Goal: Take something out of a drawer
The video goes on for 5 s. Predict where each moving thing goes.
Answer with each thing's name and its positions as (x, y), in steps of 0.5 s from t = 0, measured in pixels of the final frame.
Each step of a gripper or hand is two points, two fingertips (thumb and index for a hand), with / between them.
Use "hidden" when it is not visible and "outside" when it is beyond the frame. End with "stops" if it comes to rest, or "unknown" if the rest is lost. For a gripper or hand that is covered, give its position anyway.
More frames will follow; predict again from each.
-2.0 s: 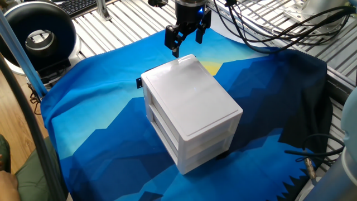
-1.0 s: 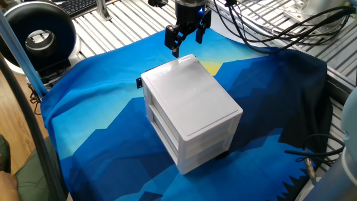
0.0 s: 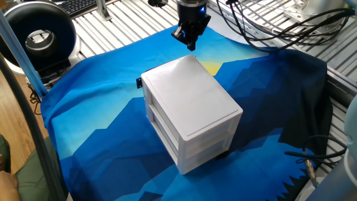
hand on the right: (15, 179)/(4, 172) (15, 179)/(4, 172) (15, 179)/(4, 172) (7, 175)/(11, 172) (21, 149)/(27, 134) (60, 145)/(74, 130) (132, 134)/(152, 115) (159, 139)/(182, 122) (165, 140)/(188, 124) stops
hand on the left: outside (2, 156)/(4, 164) (8, 162)/(11, 167) (8, 166)/(10, 171) (11, 170)/(13, 175) stops
gripper: (189, 49)/(189, 49) (187, 45)/(187, 45) (171, 45)/(171, 45) (166, 52)/(166, 51) (170, 61)/(170, 61) (172, 64)/(172, 64) stops

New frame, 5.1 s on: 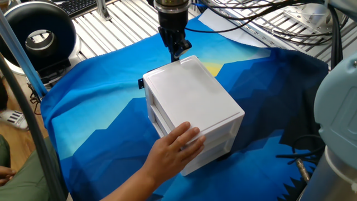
gripper: (174, 63)/(173, 62) (175, 59)/(175, 59) (173, 56)/(173, 56) (169, 53)/(169, 53) (166, 55)/(166, 55) (167, 62)/(167, 62) (170, 67)/(170, 67) (171, 67)/(170, 67) (169, 65)/(169, 65) (169, 62)/(169, 61) (168, 58)/(168, 58)

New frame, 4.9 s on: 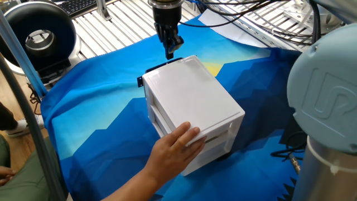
white plastic drawer with black handle: (189, 103) (189, 103) (189, 103) (189, 103) (189, 103) (189, 103) (188, 101) (186, 98) (183, 94) (180, 90) (178, 86)
gripper: (168, 58)/(168, 58) (167, 61)/(167, 61) (168, 62)/(168, 62) (170, 56)/(170, 56) (169, 63)/(168, 62) (168, 67)/(168, 67) (166, 67)/(166, 67) (165, 64)/(165, 64) (162, 62)/(162, 61) (160, 57)/(160, 57) (158, 54)/(158, 54)

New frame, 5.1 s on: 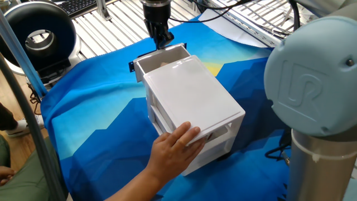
white plastic drawer with black handle: (177, 85) (176, 84) (176, 84) (176, 84) (179, 87) (184, 96) (189, 104) stops
hand on the left: (12, 171)/(13, 176) (11, 111)/(16, 100) (12, 145)/(24, 138) outside (27, 164)/(29, 167) (88, 122)/(91, 120) (137, 90)/(141, 83) (139, 96)/(143, 88) (137, 102)/(143, 94) (125, 113)/(133, 107) (112, 125)/(123, 120)
gripper: (158, 53)/(158, 53) (158, 49)/(158, 49) (163, 35)/(163, 35) (155, 28)/(158, 25) (144, 29)/(156, 25) (142, 36)/(156, 33) (147, 40)/(156, 37) (158, 35)/(160, 34) (160, 34)/(160, 34) (164, 40)/(164, 39) (167, 50)/(167, 49)

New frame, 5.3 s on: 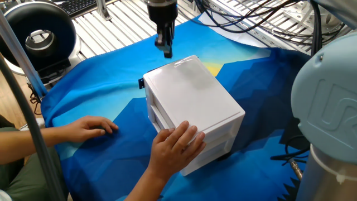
white plastic drawer with black handle: (190, 106) (190, 106) (190, 106) (190, 106) (190, 106) (190, 106) (189, 103) (184, 95) (180, 89) (176, 84) (175, 83)
hand on the left: (104, 132)/(118, 128) (104, 132)/(118, 129) (104, 132)/(118, 129) (104, 132)/(118, 129) (104, 132)/(118, 129) (104, 133)/(118, 129) (104, 134)/(117, 131) (102, 142)/(111, 140) stops
gripper: (167, 57)/(167, 56) (167, 64)/(167, 64) (169, 63)/(169, 63) (170, 64)/(170, 64) (169, 66)/(169, 66) (169, 69)/(169, 68) (166, 68)/(166, 68) (163, 63)/(163, 62) (158, 57)/(158, 57) (155, 53)/(154, 53) (155, 53)/(154, 53)

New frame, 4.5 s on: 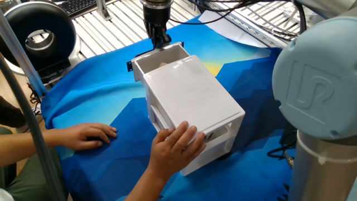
white plastic drawer with black handle: (176, 84) (175, 83) (175, 81) (175, 81) (175, 81) (175, 81) (173, 80) (172, 79) (170, 76) (168, 73) (168, 73)
wooden block: (166, 72) (165, 71) (166, 70) (166, 70) (166, 70) (165, 70) (164, 69) (162, 68) (161, 66) stops
hand on the left: (102, 143)/(109, 142) (102, 143)/(109, 142) (102, 143)/(109, 142) (102, 143)/(109, 142) (102, 143)/(109, 142) (102, 143)/(109, 142) (93, 112)/(98, 108) (87, 97)/(91, 92) (86, 112)/(90, 110) (84, 128)/(89, 128) (84, 128)/(89, 128)
gripper: (155, 54)/(155, 53) (154, 53)/(154, 53) (156, 51)/(156, 51) (156, 51)/(156, 51) (157, 51)/(157, 51) (155, 51)/(155, 51) (154, 50)/(154, 50) (151, 50)/(150, 49) (148, 45)/(148, 45) (149, 42)/(149, 42) (152, 35)/(150, 29)

